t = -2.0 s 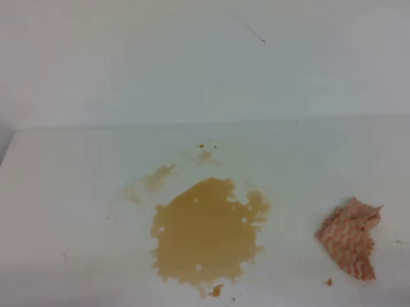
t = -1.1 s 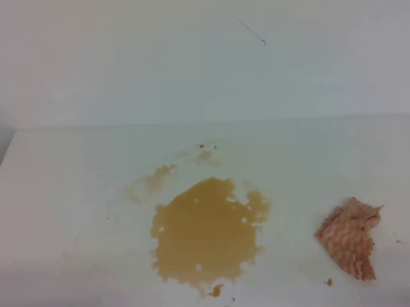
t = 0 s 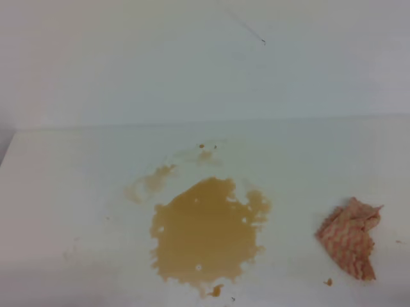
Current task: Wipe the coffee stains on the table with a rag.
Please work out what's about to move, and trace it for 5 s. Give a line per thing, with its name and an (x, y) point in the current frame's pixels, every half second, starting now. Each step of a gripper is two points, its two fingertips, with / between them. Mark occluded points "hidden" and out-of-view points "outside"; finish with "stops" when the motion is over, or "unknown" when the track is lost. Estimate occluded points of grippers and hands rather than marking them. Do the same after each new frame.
pink patterned rag: (350, 237) (350, 237) (350, 237) (350, 237) (350, 237) (350, 237) (350, 241) (309, 230) (248, 208) (207, 198) (171, 227)
robot's right gripper: outside outside outside outside outside (356, 193)/(386, 174) (344, 231)/(370, 215) (316, 230)/(324, 224) (252, 211)/(260, 205) (209, 208)/(216, 203) (174, 233)/(181, 226)

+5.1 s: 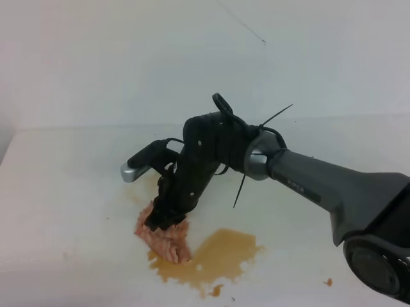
pink patterned rag: (164, 233) (152, 230) (107, 264) (158, 268) (203, 265) (237, 256) (194, 249) (196, 236) (197, 224) (191, 214) (155, 219)
robot's right gripper: (170, 236)/(177, 228) (141, 202)/(150, 194) (106, 247)/(116, 238) (155, 263)/(164, 254) (207, 246)/(215, 238) (247, 238)/(255, 230) (199, 248)/(206, 239) (206, 251)/(213, 243) (259, 217)/(266, 211) (190, 193)/(197, 186) (160, 212)/(166, 204)

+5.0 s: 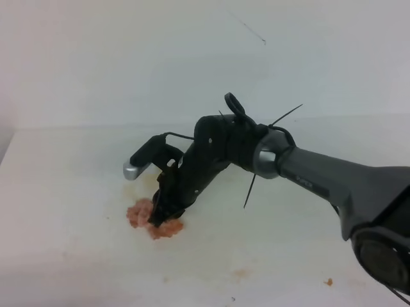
pink patterned rag: (155, 219) (165, 168) (186, 163) (219, 176) (272, 193) (315, 209) (313, 222) stops
robot's right gripper: (160, 212)/(166, 204) (179, 178)/(185, 172) (193, 164)/(198, 157) (220, 121)/(227, 114) (303, 140)/(312, 134) (319, 195)/(344, 183) (322, 174)/(353, 158) (363, 152)/(364, 152) (373, 149)/(373, 149) outside outside

